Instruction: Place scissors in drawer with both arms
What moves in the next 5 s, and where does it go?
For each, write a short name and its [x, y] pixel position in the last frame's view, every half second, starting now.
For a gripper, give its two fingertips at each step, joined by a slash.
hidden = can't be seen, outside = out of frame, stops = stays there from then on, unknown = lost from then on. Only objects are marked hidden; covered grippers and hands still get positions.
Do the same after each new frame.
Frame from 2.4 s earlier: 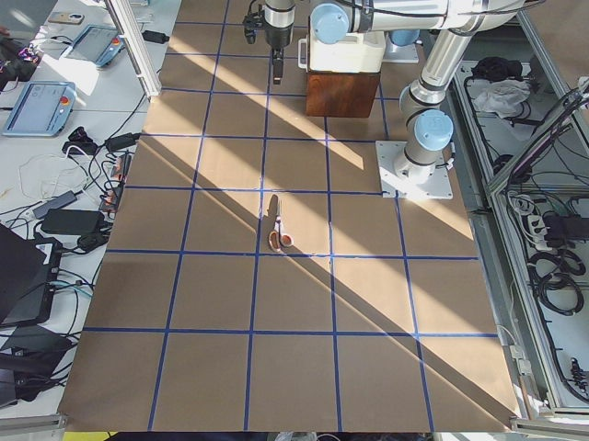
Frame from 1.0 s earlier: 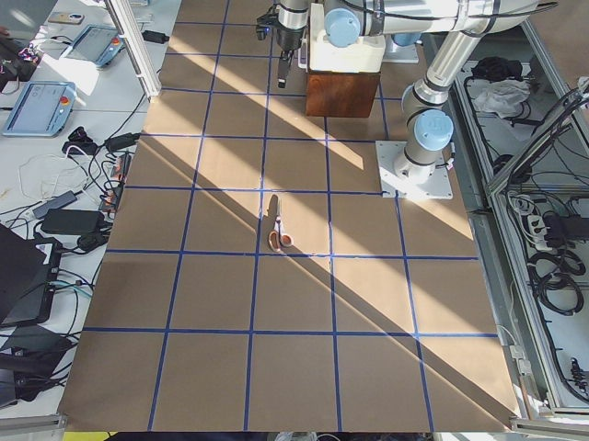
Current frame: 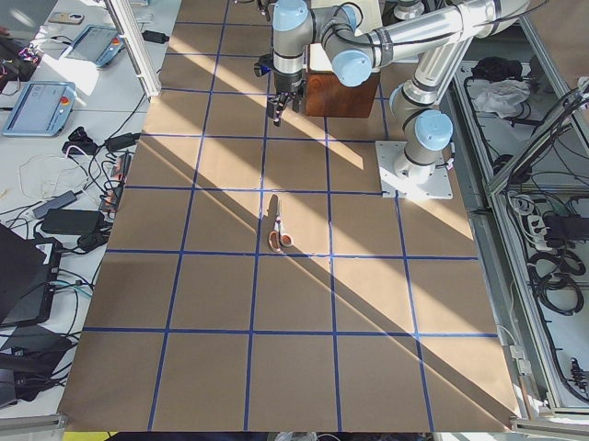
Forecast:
orange-handled scissors: [280, 230] [280, 230] [280, 230] [280, 230] [280, 230] [280, 230] [280, 230] [280, 230] [278, 229] [275, 228] [266, 220]
wooden drawer with white handle: [331, 62] [331, 62] [331, 62] [331, 62] [331, 62] [331, 62] [331, 62] [331, 62] [320, 61] [309, 61] [294, 62]
robot's left gripper: [279, 131]/[297, 118] [286, 157]/[306, 143] [285, 182]/[308, 170] [275, 201]/[302, 193] [270, 215]/[296, 211] [267, 222]/[293, 218] [266, 226]/[290, 223] [268, 226]/[289, 224] [270, 226]/[287, 225] [272, 224]/[281, 224] [264, 216]/[273, 217]
robot's right gripper: [293, 26]/[273, 28] [296, 41]/[276, 48] [299, 52]/[279, 60] [302, 54]/[283, 63] [304, 51]/[284, 60] [306, 53]/[287, 62] [307, 55]/[288, 64] [303, 59]/[290, 66] [297, 59]/[285, 64] [281, 58]/[268, 62] [268, 60]/[255, 63]

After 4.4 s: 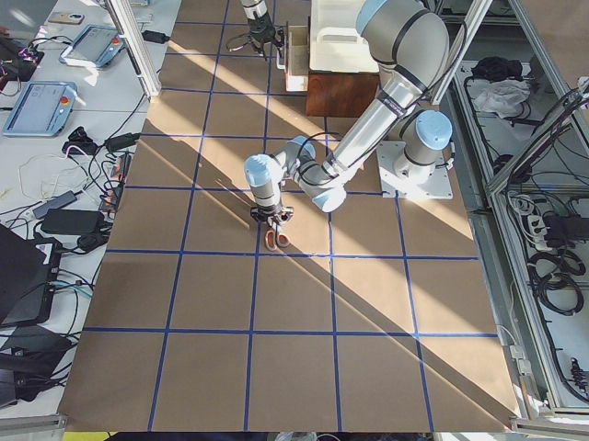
orange-handled scissors: [276, 229] [267, 220] [259, 197] [250, 172] [252, 145] [258, 117] [264, 91] [272, 75] [278, 62] [281, 62] [284, 62]
wooden drawer with white handle: [310, 61] [296, 61] [292, 62] stops
robot's left gripper: [272, 224]/[282, 224] [265, 217]/[275, 218] [251, 199]/[261, 200] [246, 169]/[255, 170] [246, 137]/[256, 138] [250, 115]/[260, 115] [259, 91]/[268, 92] [268, 70]/[277, 71] [278, 60]/[287, 61] [285, 56]/[293, 57] [285, 60]/[292, 62]
robot's right gripper: [283, 58]/[270, 62] [269, 59]/[256, 62] [262, 62]/[249, 64] [258, 63]/[245, 65] [260, 58]/[241, 61] [261, 32]/[239, 32] outside outside outside outside outside

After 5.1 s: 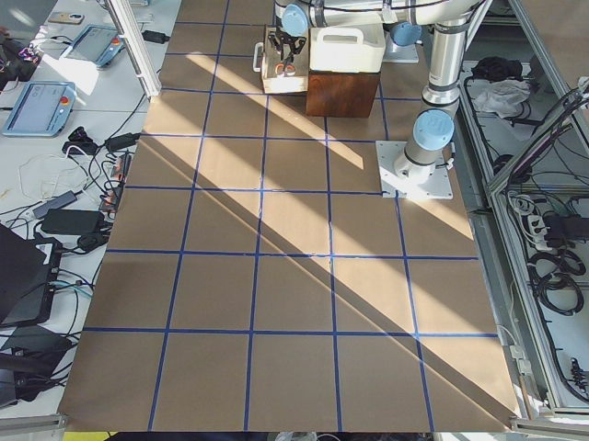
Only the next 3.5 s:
robot's left gripper: [284, 60]/[293, 62] [280, 55]/[294, 58] [271, 40]/[286, 41] [261, 44]/[274, 40] [261, 56]/[272, 41] [269, 69]/[273, 52] [271, 78]/[273, 60] [277, 79]/[278, 60]

